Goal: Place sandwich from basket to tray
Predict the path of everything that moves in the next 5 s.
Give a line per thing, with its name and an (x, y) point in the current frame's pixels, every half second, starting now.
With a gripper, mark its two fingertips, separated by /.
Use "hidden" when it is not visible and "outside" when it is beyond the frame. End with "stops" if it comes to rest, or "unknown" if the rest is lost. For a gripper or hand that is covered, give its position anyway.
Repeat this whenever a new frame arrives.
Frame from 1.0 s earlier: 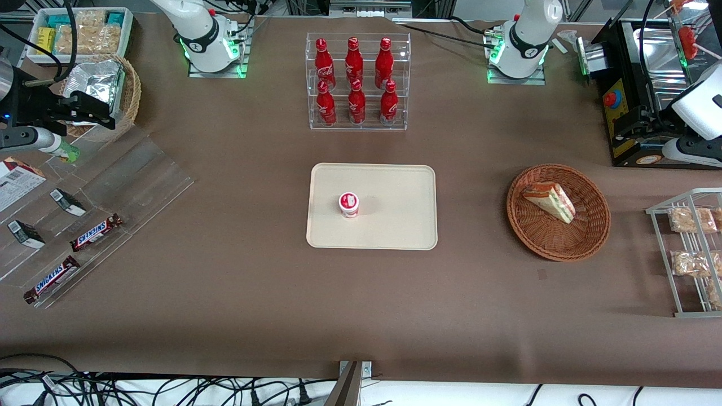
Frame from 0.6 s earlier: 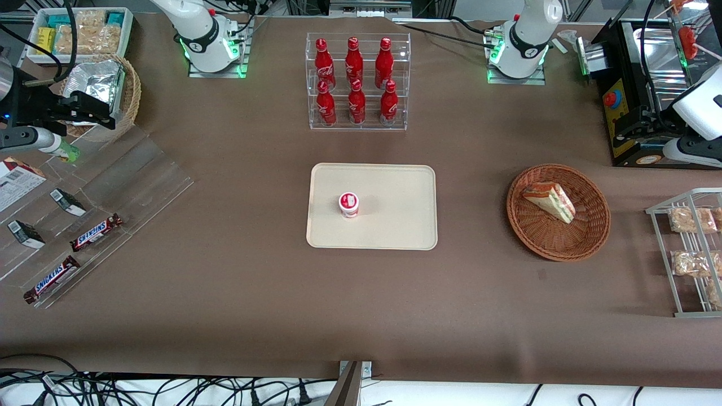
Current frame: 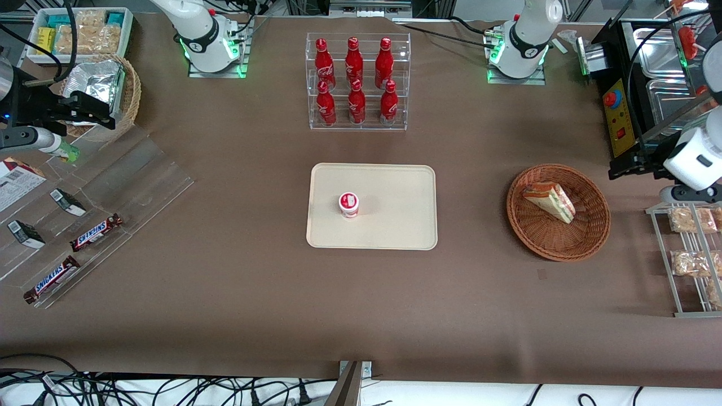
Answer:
wrapped triangular sandwich: (551, 202) (551, 202) (551, 202) (551, 202) (551, 202) (551, 202) (552, 203) (562, 203) (568, 196) (533, 191) (474, 187)
gripper: (612, 176)/(653, 175) (585, 189)/(618, 177) (560, 197)/(583, 176) (550, 201)/(569, 178) (543, 205)/(560, 183) (541, 205)/(560, 185) (545, 201)/(552, 192) (557, 197)/(563, 191) (566, 190)/(572, 185) (527, 181)/(534, 179) (464, 166)/(472, 166)

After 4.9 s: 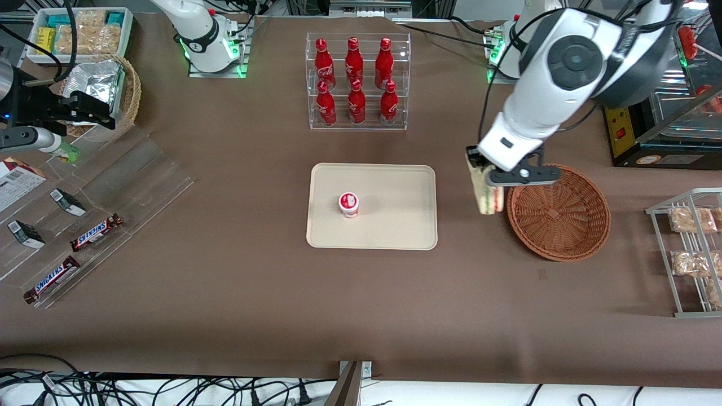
wrapped triangular sandwich: (486, 185) (444, 193) (417, 198) (413, 199) (408, 200) stops
gripper: (483, 170)/(491, 169) (430, 166)/(438, 167) (405, 186)/(412, 186) (401, 190)/(408, 190) (402, 192)/(408, 192) (390, 197)/(415, 197) (414, 209)/(448, 201) (468, 214)/(504, 197) (516, 207)/(555, 191) (580, 175)/(624, 167) (606, 155)/(654, 158)

